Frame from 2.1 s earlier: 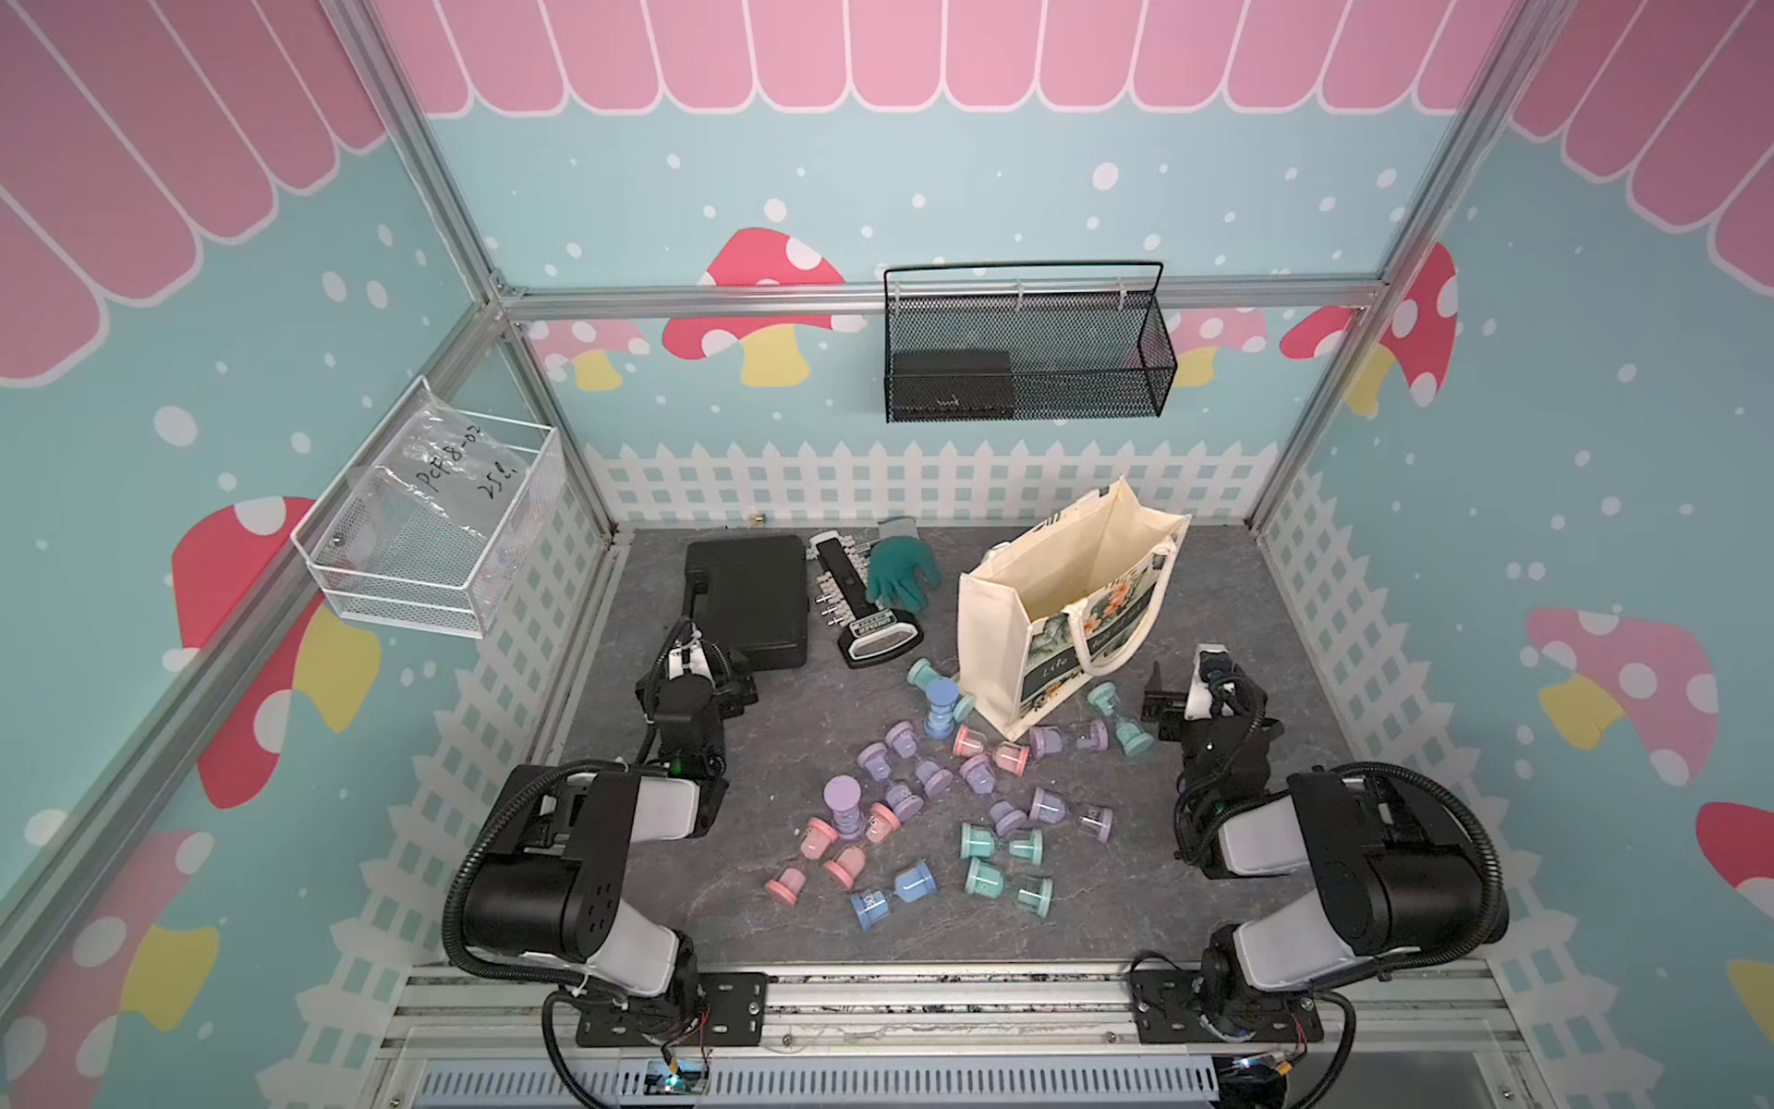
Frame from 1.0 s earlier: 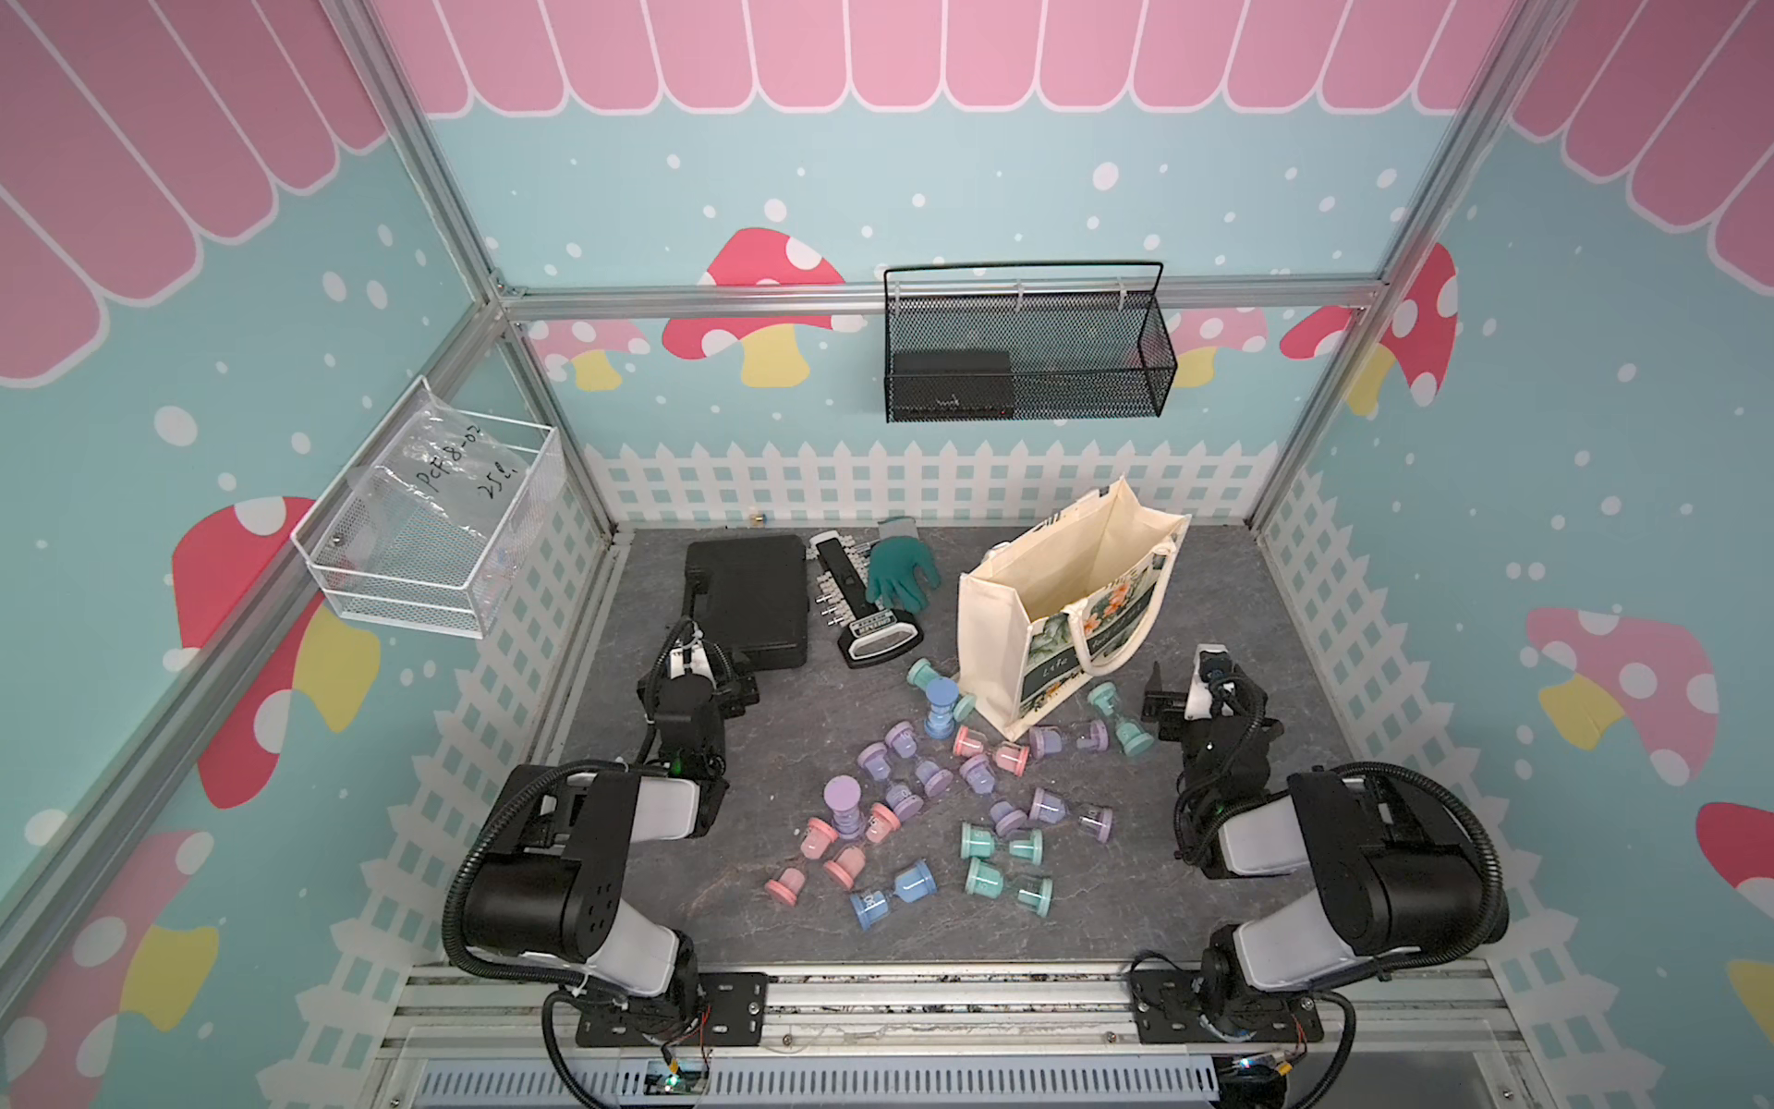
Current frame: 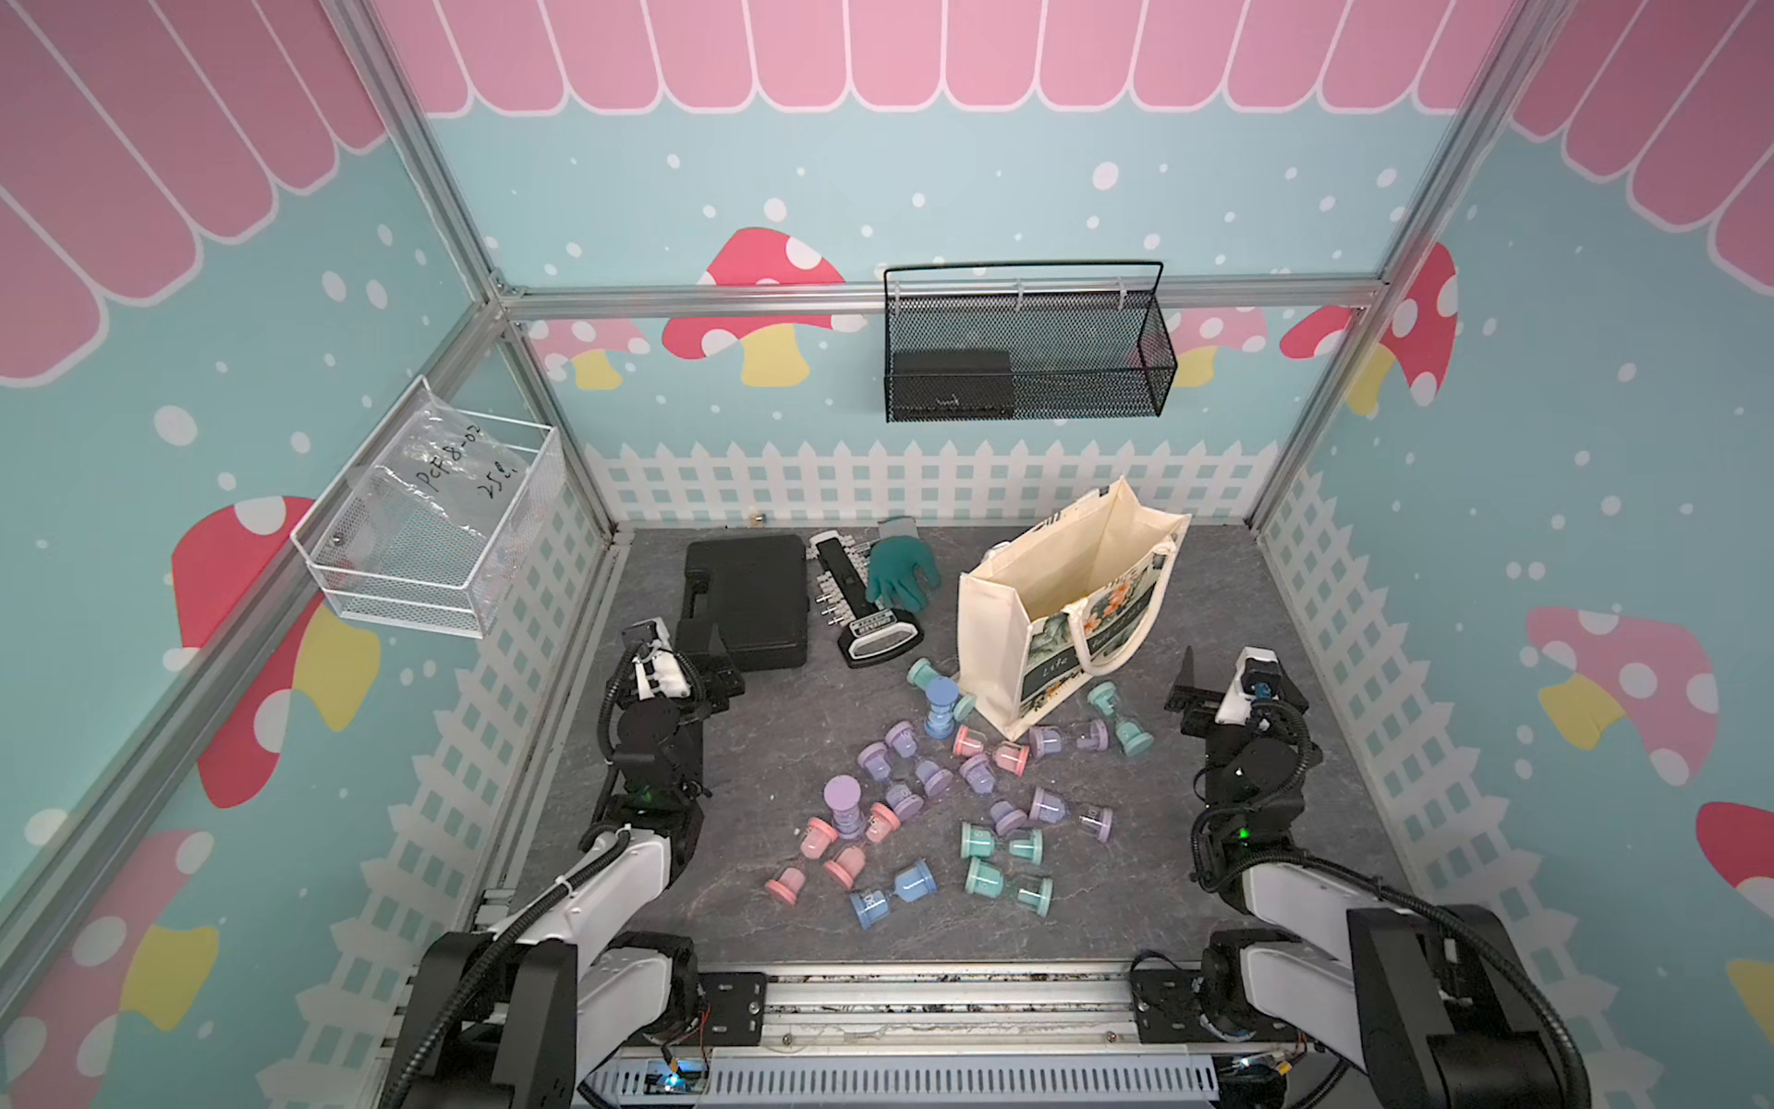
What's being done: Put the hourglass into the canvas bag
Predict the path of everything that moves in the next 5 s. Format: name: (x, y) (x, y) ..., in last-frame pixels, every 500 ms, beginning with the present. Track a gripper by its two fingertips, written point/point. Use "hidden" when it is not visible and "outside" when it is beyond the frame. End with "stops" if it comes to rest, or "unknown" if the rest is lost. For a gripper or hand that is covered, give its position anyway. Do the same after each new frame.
robot's left gripper: (643, 645)/(719, 630) (651, 638)/(714, 609) (701, 675)/(760, 645) (739, 716)/(804, 692) (738, 731)/(805, 709) (711, 751)/(781, 726) (698, 758)/(768, 731) (691, 759)/(762, 730) (690, 758)/(761, 730) (689, 756)/(761, 727) (692, 724)/(766, 699)
robot's right gripper: (1191, 650)/(1272, 664) (1175, 643)/(1245, 660) (1132, 653)/(1194, 670) (1023, 718)/(1085, 709) (907, 774)/(963, 734) (830, 811)/(876, 761) (814, 823)/(853, 780) (819, 807)/(850, 775) (823, 799)/(843, 778) (820, 784)/(840, 761) (842, 703)/(865, 680)

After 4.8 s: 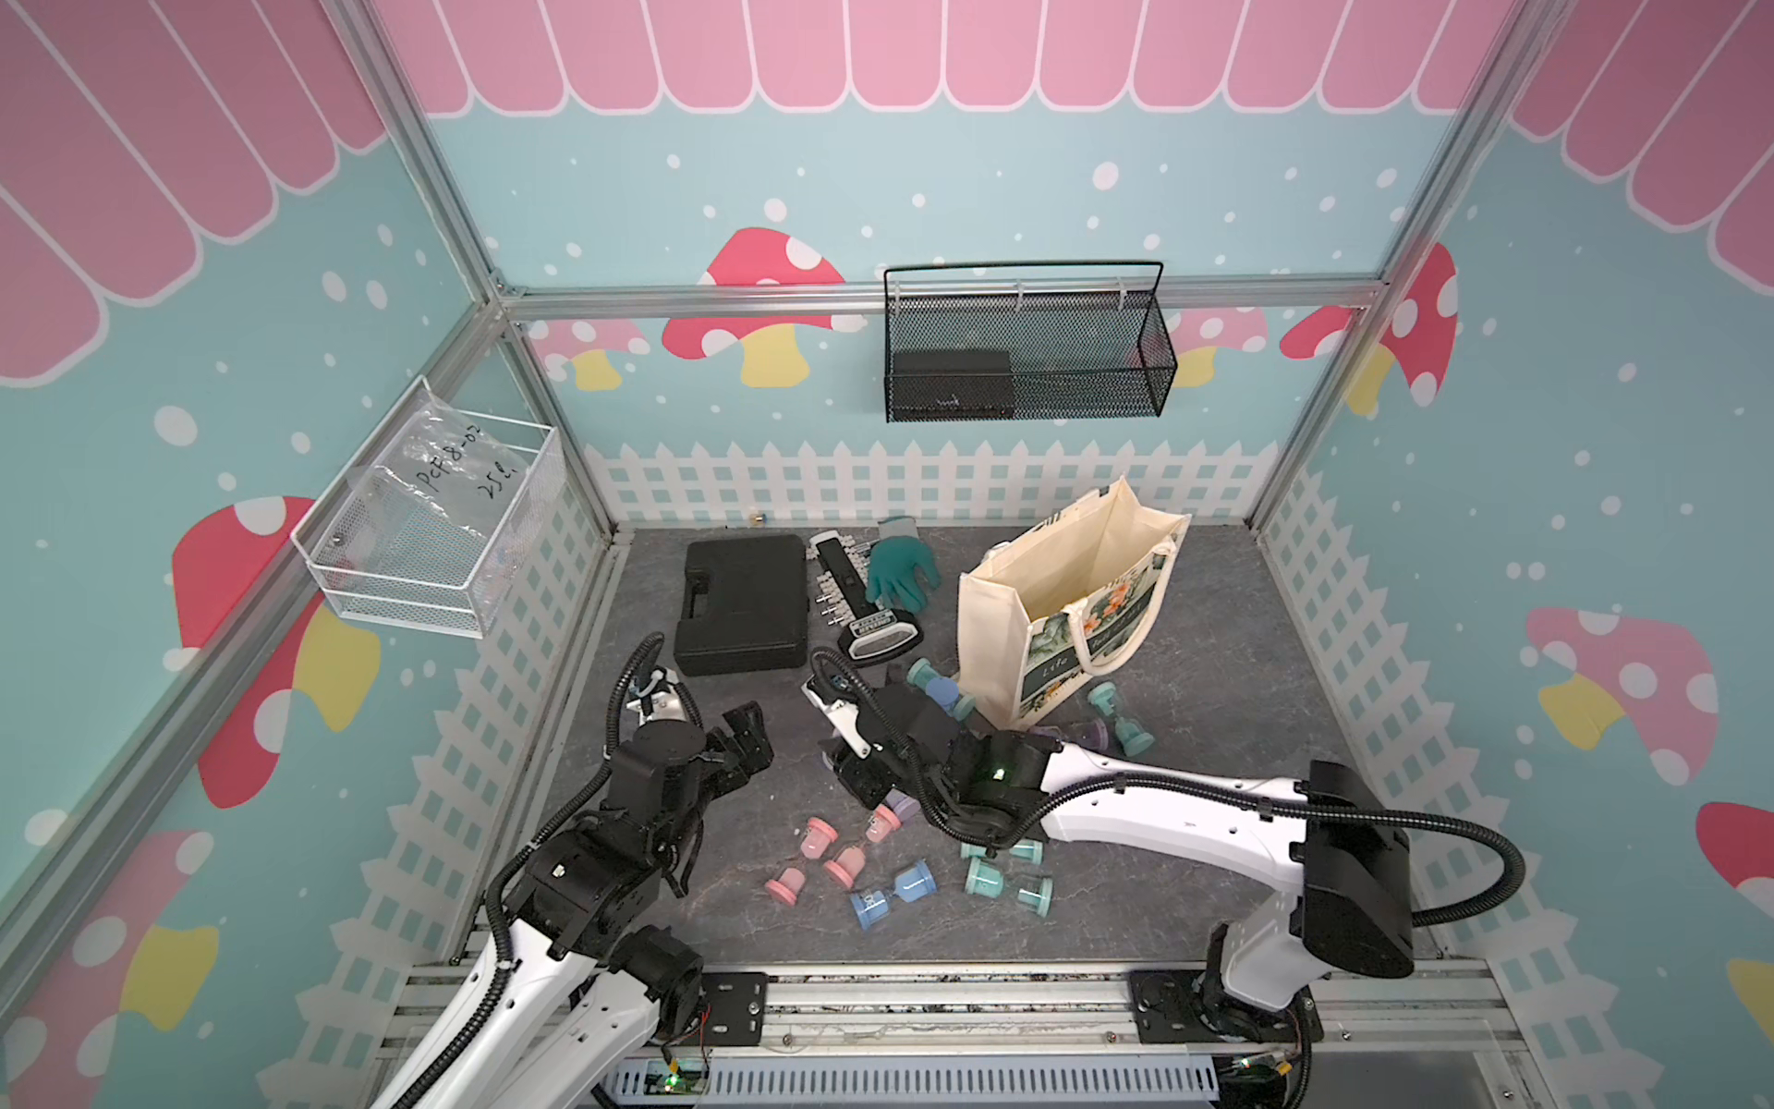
purple hourglass: hidden (898, 654) (979, 518) (1051, 510) (1056, 538) (1039, 554) hidden hidden hidden hidden hidden
cream canvas bag: (1067, 604) (1067, 604) (1067, 604) (1067, 604) (1062, 607) (1048, 591) stops
robot's left gripper: (686, 738)/(758, 710) (721, 702)/(792, 681) (775, 657)/(845, 644) (821, 632)/(891, 626) (850, 624)/(920, 622) stops
robot's right gripper: (825, 740)/(847, 717) (883, 640)/(908, 619) (967, 507)/(997, 493) (1044, 484)/(1071, 480) (1053, 511)/(1077, 510) (1036, 529)/(1059, 529) (1045, 551)/(1069, 548) (1044, 583)/(1068, 580) (1040, 586)/(1065, 583) (1032, 584)/(1074, 579) (1022, 570)/(1072, 563)

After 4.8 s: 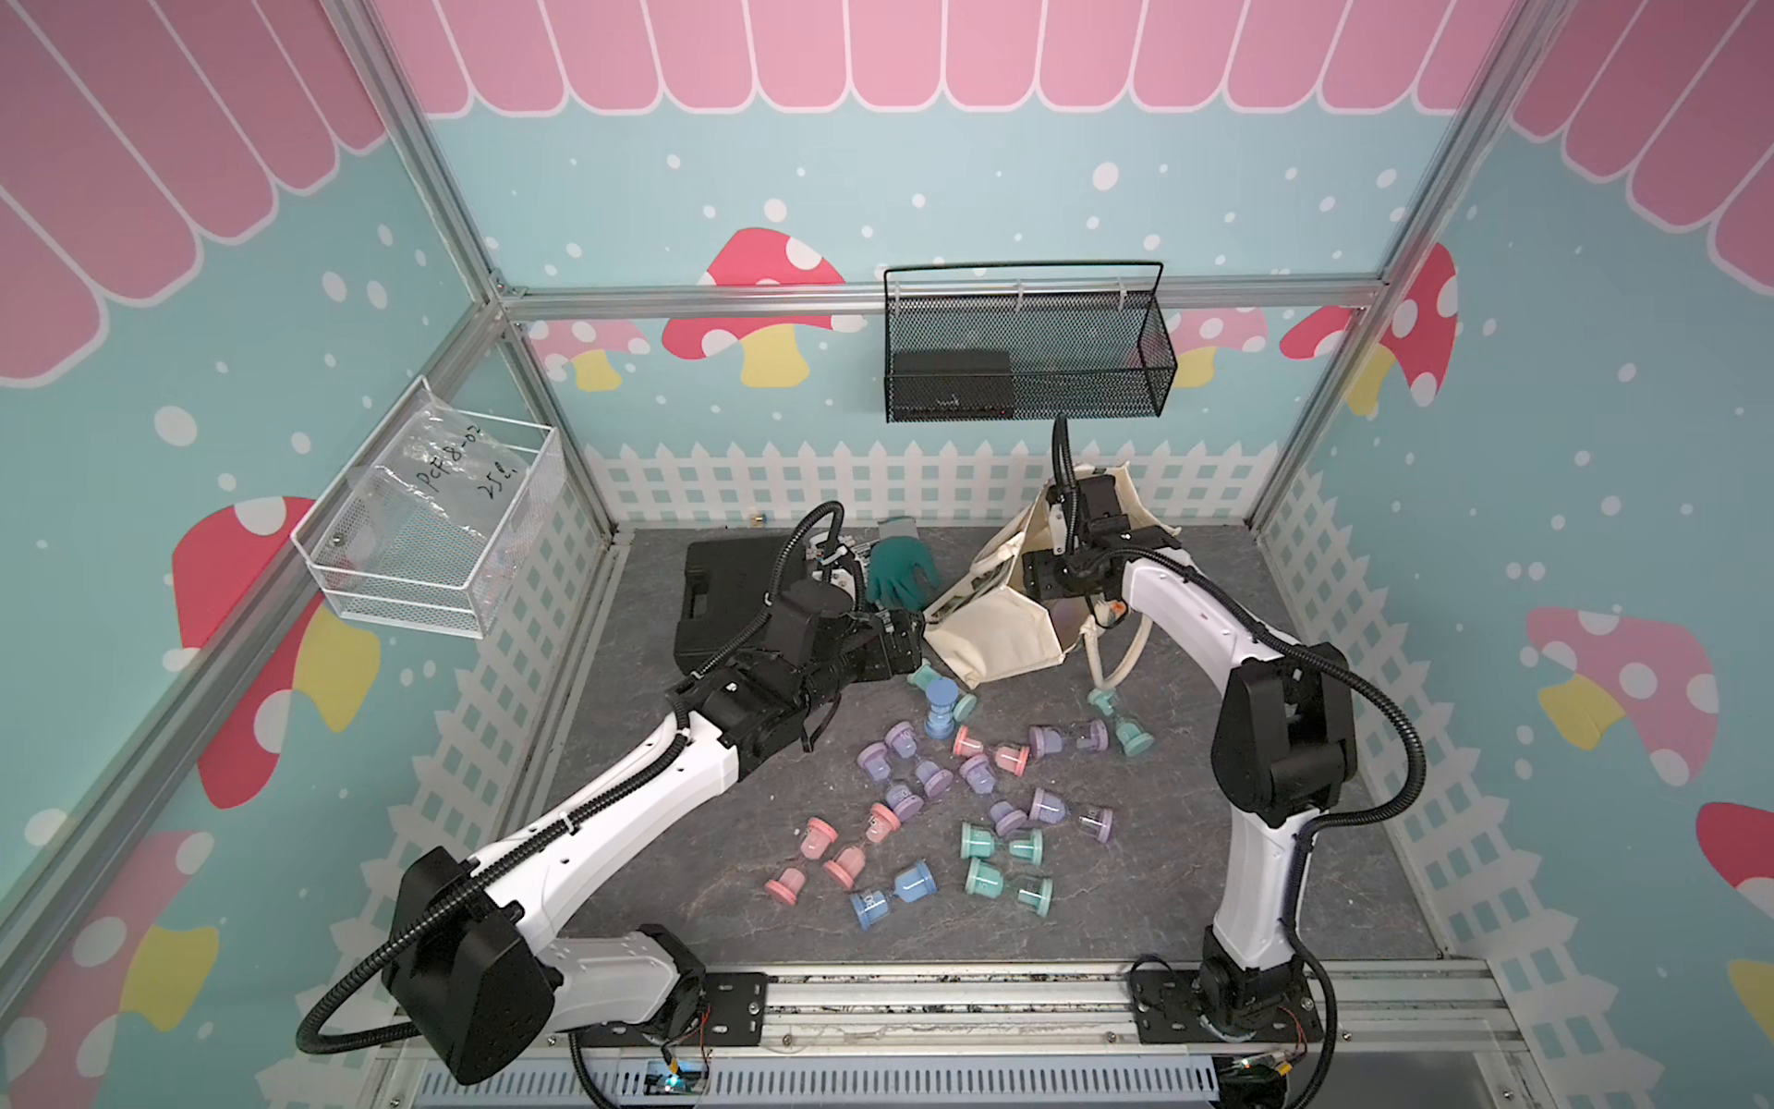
cream canvas bag: (1045, 579) (1047, 578) (1046, 581) (1049, 603) (1068, 620) (1073, 626) (1075, 627) (1079, 622) stops
robot's left gripper: (854, 625)/(924, 622) (886, 619)/(952, 618) (949, 600)/(1007, 599) (955, 563)/(1001, 554) (952, 555)/(999, 545) (951, 547)/(1001, 539) (927, 541)/(983, 534) (840, 595)/(906, 589) (791, 670)/(862, 666) (789, 699)/(858, 694) (791, 701)/(860, 695)
robot's right gripper: (1027, 579)/(1074, 574) (1014, 576)/(1068, 566) (1011, 592)/(1066, 588) (1018, 575)/(1080, 572) (1017, 549)/(1081, 544) (1030, 544)/(1079, 544) (1025, 526)/(1070, 524) (937, 564)/(987, 546) (899, 679)/(948, 654) (903, 716)/(957, 692) (910, 717)/(957, 698)

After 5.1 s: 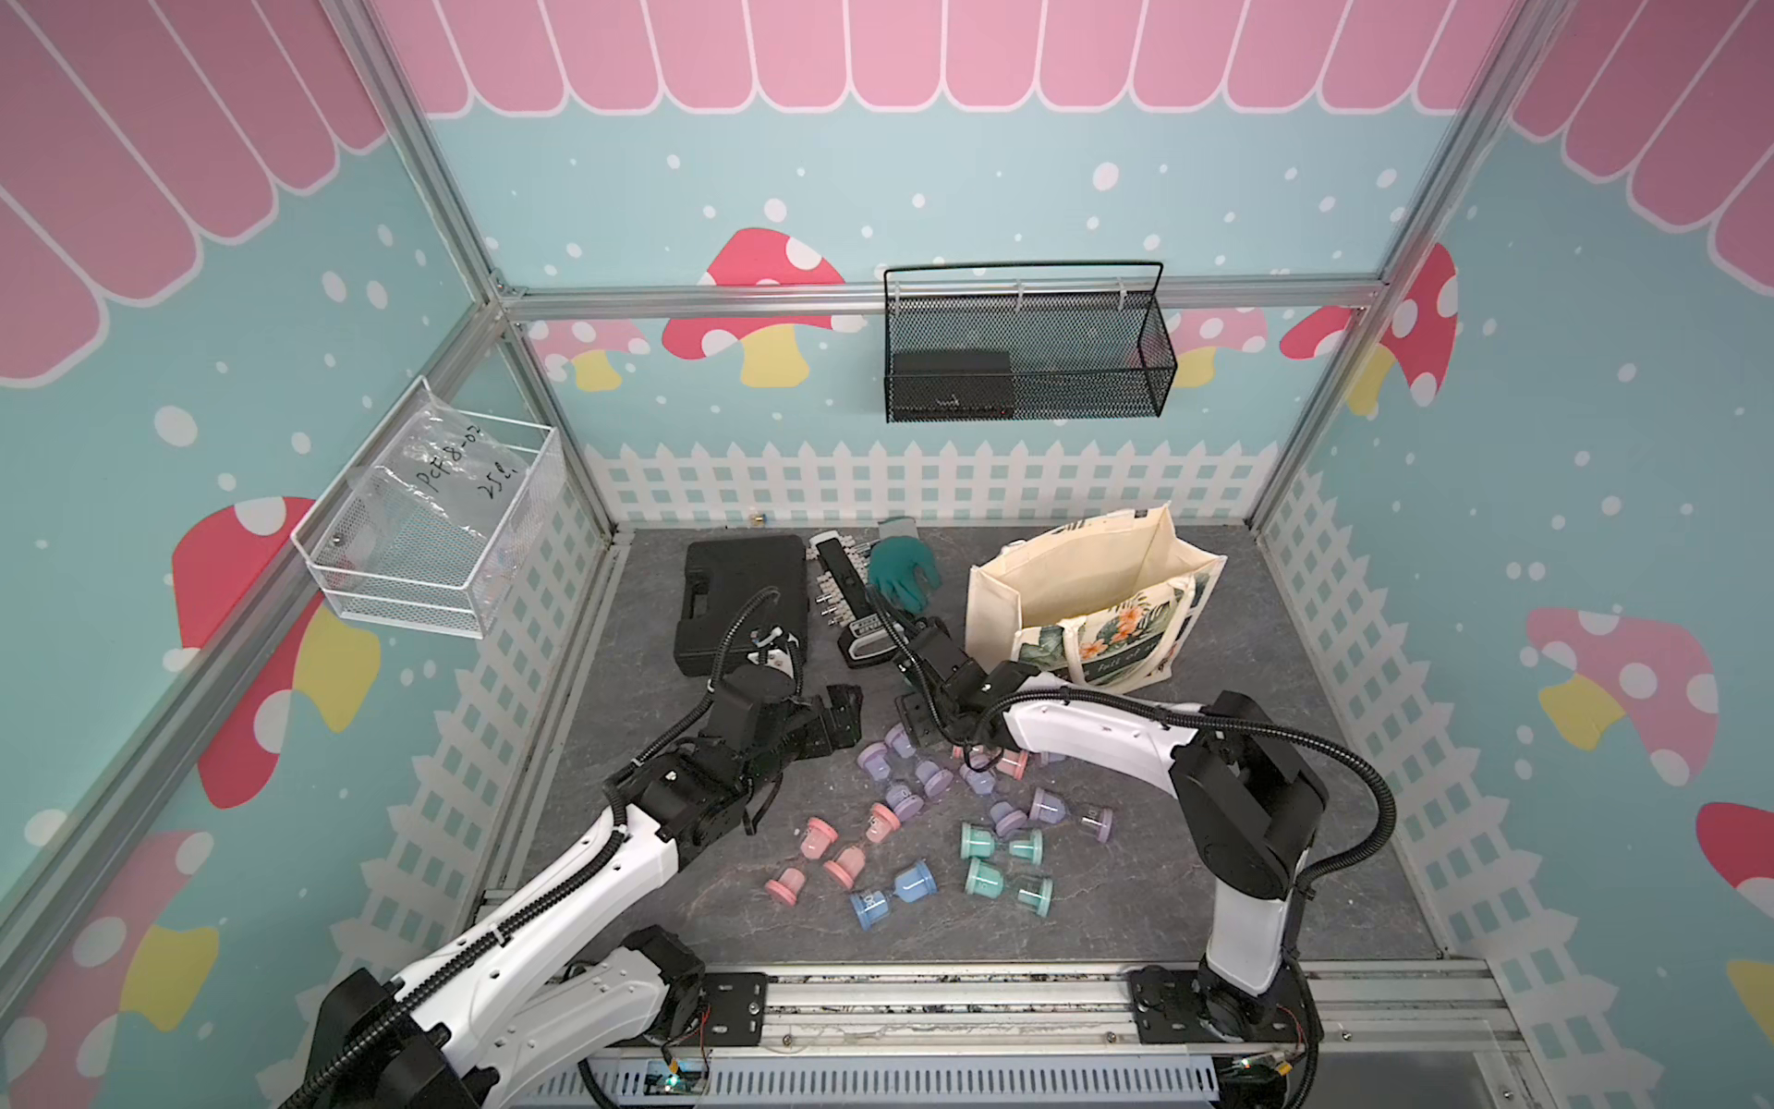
blue hourglass: hidden hidden hidden (931, 593) (1006, 553) (1065, 540) (1077, 562) hidden hidden hidden hidden
robot's left gripper: (791, 701)/(860, 695) (793, 703)/(861, 696) (795, 702)/(863, 694) (813, 658)/(881, 651) (876, 631)/(945, 627) (929, 609)/(996, 604) (939, 603)/(1005, 599) (945, 604)/(1010, 598) (952, 610)/(1016, 603) (948, 612)/(1012, 604) (931, 612)/(995, 603)
robot's right gripper: (909, 713)/(954, 695) (910, 708)/(941, 694) (908, 695)/(931, 684) (905, 628)/(930, 617) (1000, 522)/(1028, 516) (1083, 526)/(1111, 525) (1068, 544)/(1095, 542) (1061, 588)/(1086, 585) (1056, 606)/(1082, 602) (1048, 575)/(1095, 571) (1032, 546)/(1086, 540)

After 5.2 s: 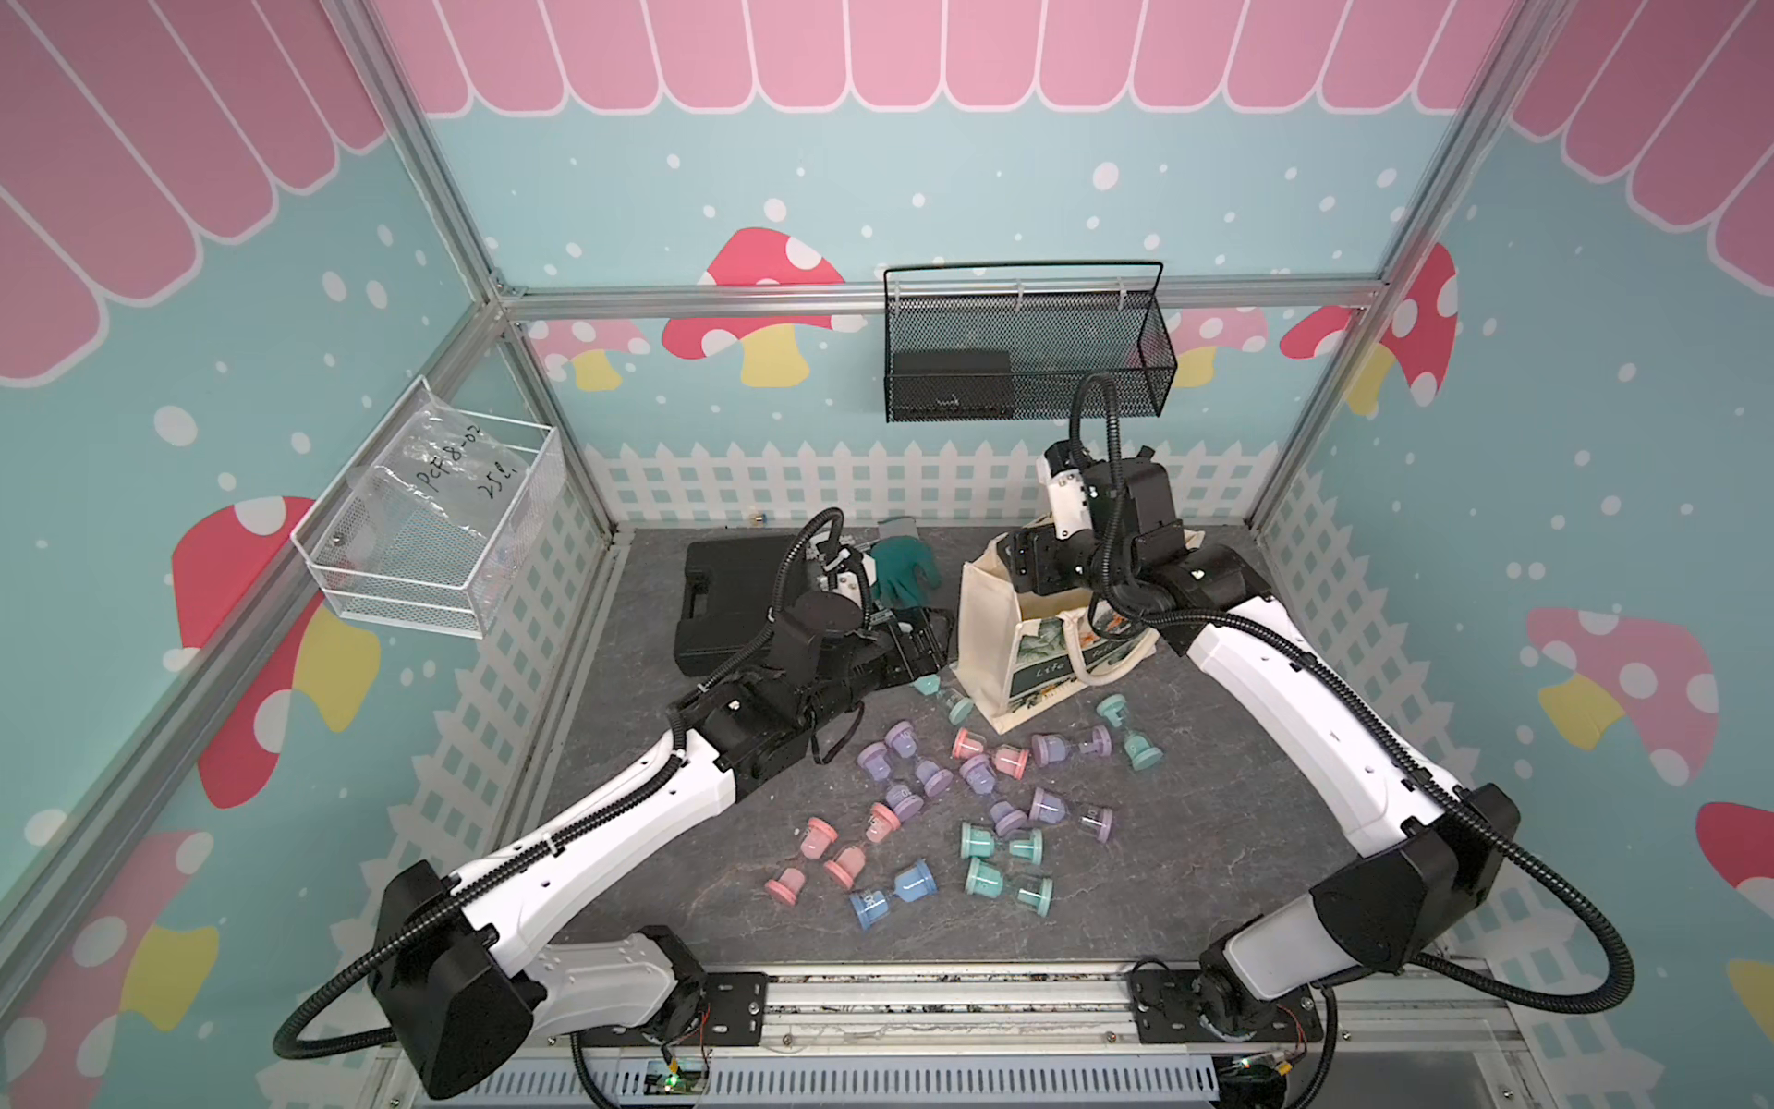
teal hourglass: (942, 693) (942, 693) (942, 693) (939, 694) (933, 696) (932, 696) (929, 689) (924, 647) (957, 568) (1027, 543) hidden
robot's left gripper: (889, 630)/(953, 619) (800, 675)/(871, 663) (779, 701)/(851, 688) (786, 706)/(857, 694) (794, 706)/(865, 694) (795, 704)/(865, 693) (793, 703)/(864, 691) (789, 691)/(860, 679) (817, 666)/(886, 659) (858, 651)/(926, 651) (878, 650)/(945, 651)
robot's right gripper: (1000, 547)/(1056, 535) (904, 618)/(954, 592) (888, 688)/(930, 661) (898, 699)/(936, 674) (898, 693)/(927, 673) (903, 689)/(924, 674) (894, 674)/(914, 659) (880, 620)/(903, 606) (922, 529)/(948, 517) (1014, 501)/(1042, 494) (1030, 549)/(1057, 543)

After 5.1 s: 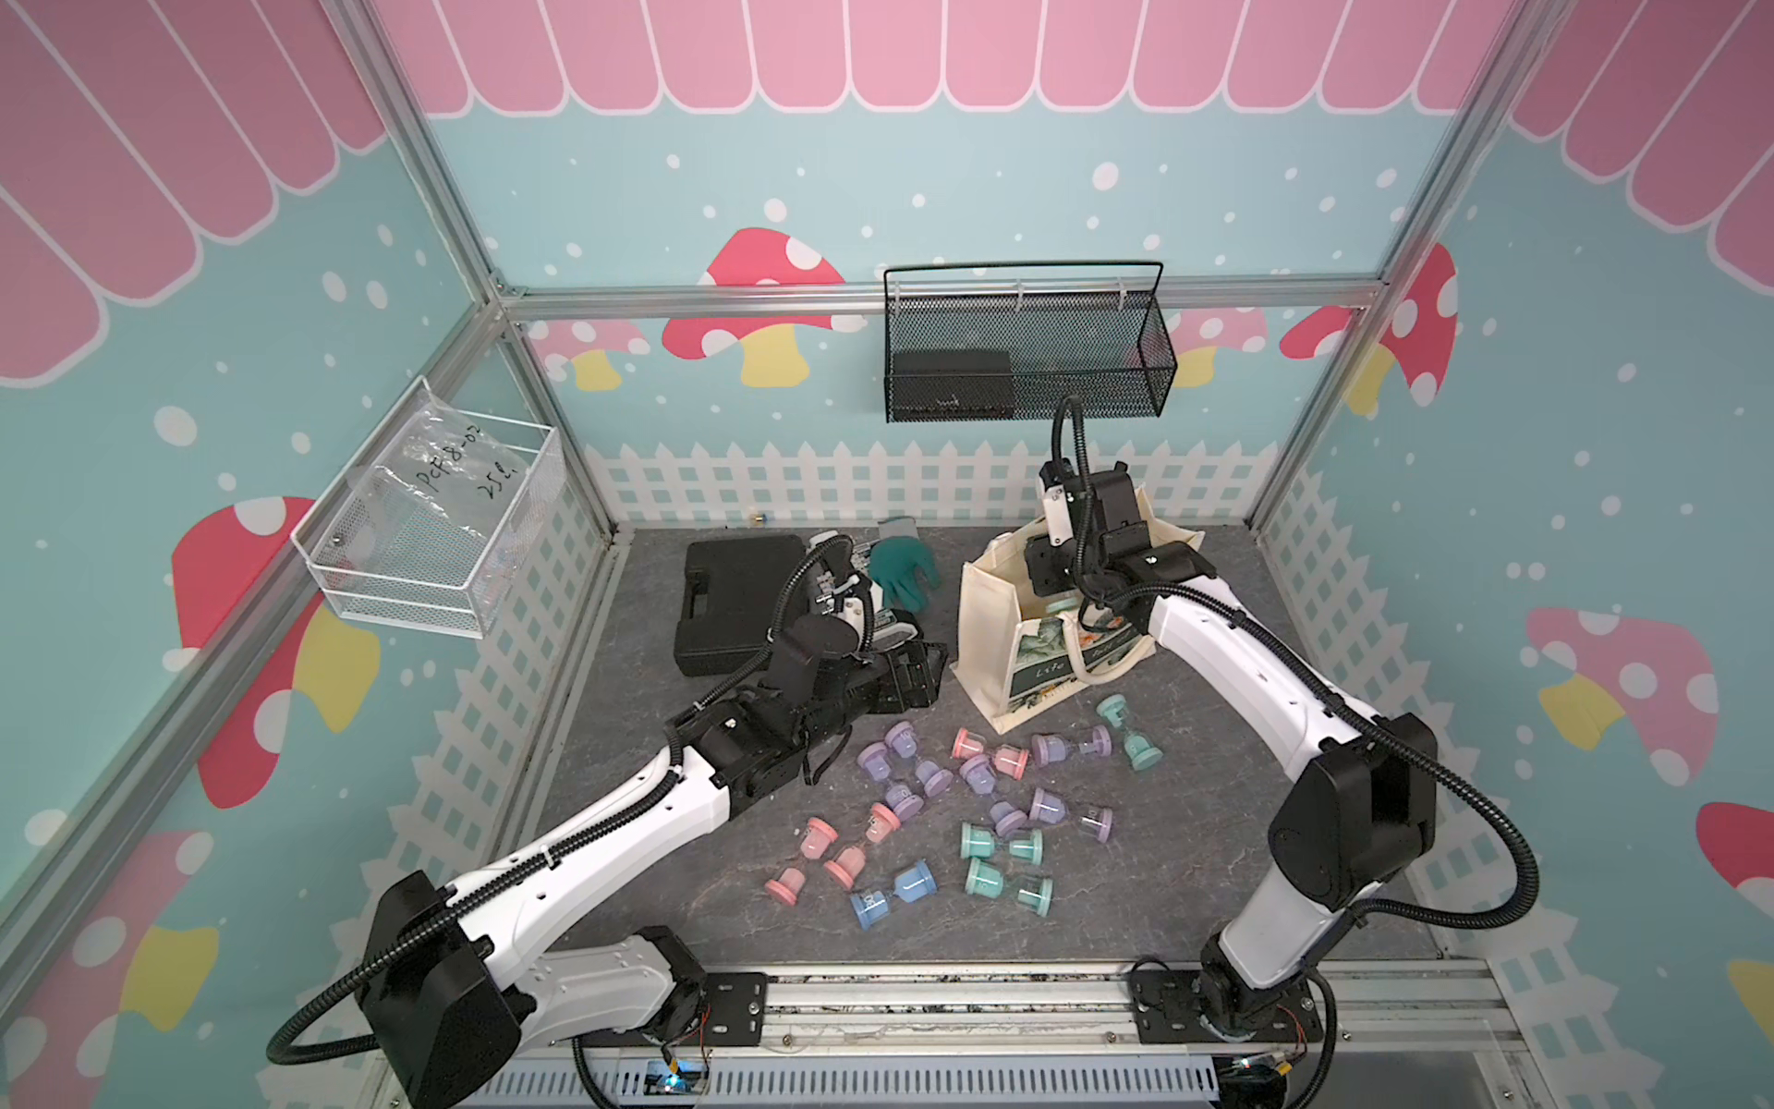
robot's left gripper: (880, 650)/(947, 652) (883, 649)/(951, 651) (883, 649)/(950, 651) (883, 649)/(950, 651) (883, 649)/(951, 651) (876, 644)/(944, 646) (825, 657)/(897, 656) (776, 701)/(849, 693) (762, 728)/(833, 715) stops
robot's right gripper: (1030, 553)/(1056, 547) (1016, 591)/(1039, 585) (1009, 621)/(1032, 615) (1005, 620)/(1036, 612) (997, 592)/(1042, 581) (998, 547)/(1051, 534) (950, 560)/(1006, 536) (892, 668)/(942, 635) (886, 740)/(925, 712) (895, 758)/(928, 734) (887, 747)/(914, 727)

